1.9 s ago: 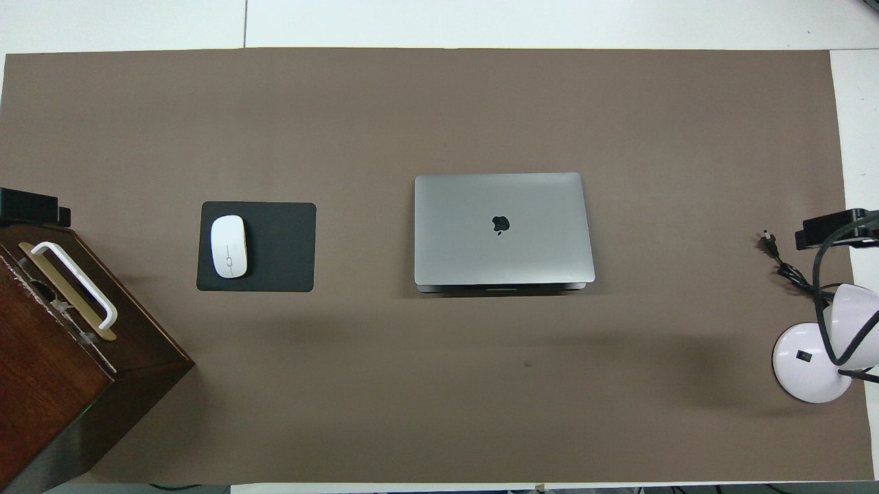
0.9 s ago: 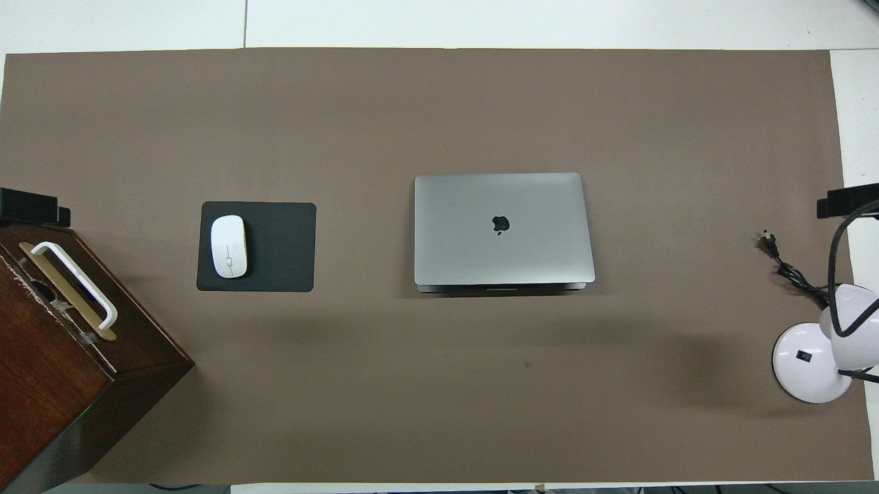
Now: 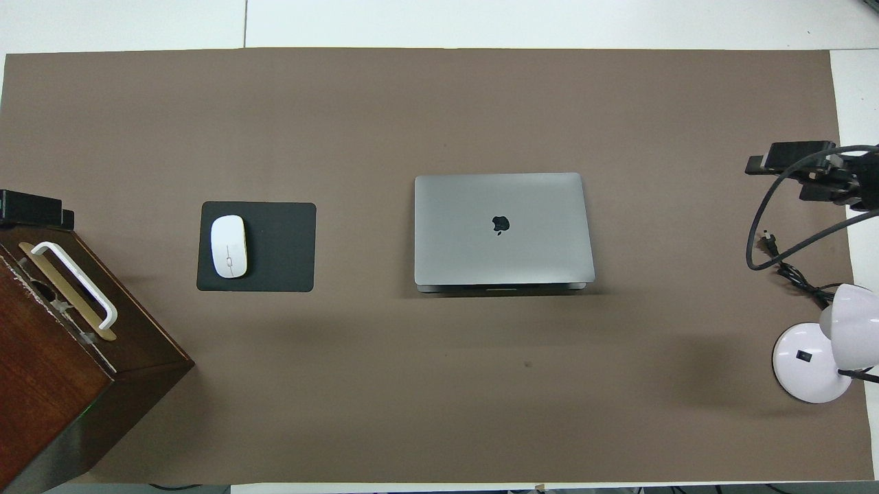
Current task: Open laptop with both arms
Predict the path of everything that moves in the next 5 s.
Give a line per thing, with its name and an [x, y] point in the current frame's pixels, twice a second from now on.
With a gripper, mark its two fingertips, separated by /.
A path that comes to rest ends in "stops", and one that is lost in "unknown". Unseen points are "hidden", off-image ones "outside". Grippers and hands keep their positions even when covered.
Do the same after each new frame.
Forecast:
robot's left gripper: [63, 218]/outside [54, 215]/[13, 218] [36, 186]/[36, 186] [146, 179]/[146, 179] [236, 219]/[235, 219] [305, 250]/[304, 250] [365, 270]/[365, 270] [391, 275]/[390, 274] [405, 279]/[405, 279] [421, 273]/[420, 273] [424, 269]/[423, 269]
robot's right gripper: [800, 188]/[749, 164] [707, 221]/[672, 180] [629, 247]/[604, 201] [587, 274]/[566, 230] [563, 294]/[544, 252] [543, 301]/[524, 262] [541, 299]/[523, 260] [541, 287]/[524, 247] [548, 282]/[530, 242] [549, 275]/[532, 235] [549, 274]/[532, 234]

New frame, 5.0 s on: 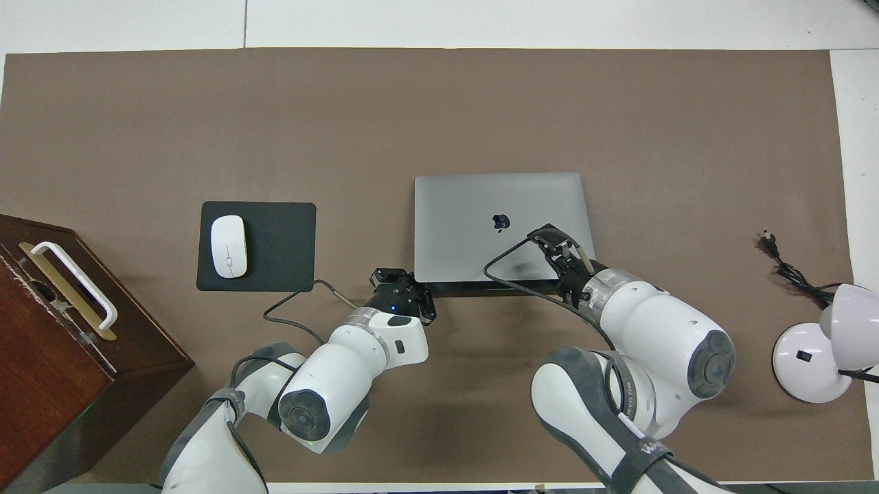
silver laptop: [503, 233] [503, 233] [503, 232] [503, 232] [503, 227] [504, 215] stops
robot's left gripper: [424, 269]/[423, 269] [424, 269]/[423, 269] [424, 269]/[423, 269] [424, 269]/[424, 269] [424, 269]/[424, 269] [424, 269]/[424, 269] [424, 269]/[424, 269] [424, 269]/[424, 269] [423, 268]/[423, 268] [419, 253]/[419, 252] [387, 223]/[386, 223]
robot's right gripper: [549, 274]/[532, 234] [546, 266]/[529, 225] [537, 243]/[521, 201] [537, 201]/[521, 156] [546, 165]/[528, 120] [559, 146]/[540, 100] [565, 139]/[546, 92] [552, 139]/[532, 90] [569, 129]/[545, 76] [755, 94]/[703, 72] outside/[814, 165]

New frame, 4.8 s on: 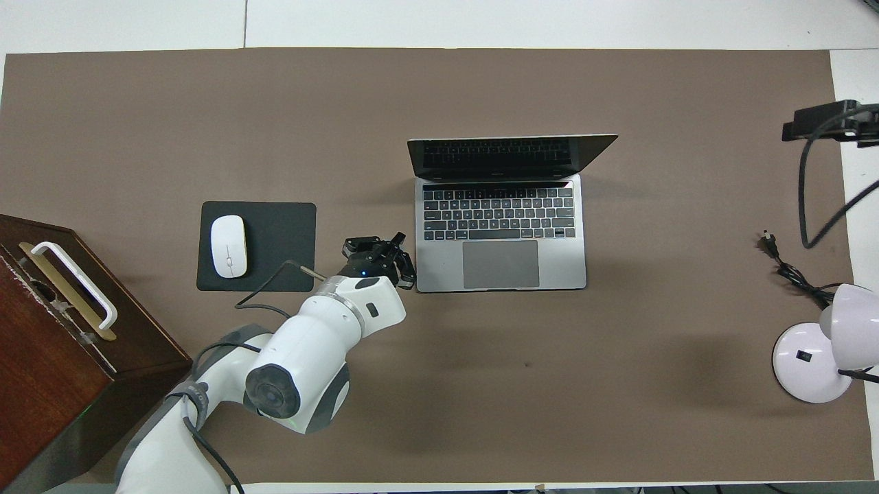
robot's left gripper: [402, 235]/[401, 234] [359, 205]/[358, 204] [299, 172]/[299, 171] [201, 158]/[201, 158] [108, 190]/[107, 189] [88, 192]/[53, 191] [104, 189]/[30, 187] [98, 190]/[21, 186] [85, 201]/[6, 198] [93, 210]/[16, 207] [98, 212]/[22, 208]
robot's right gripper: [861, 135]/[790, 129] outside/[833, 222] outside/[816, 229] stops

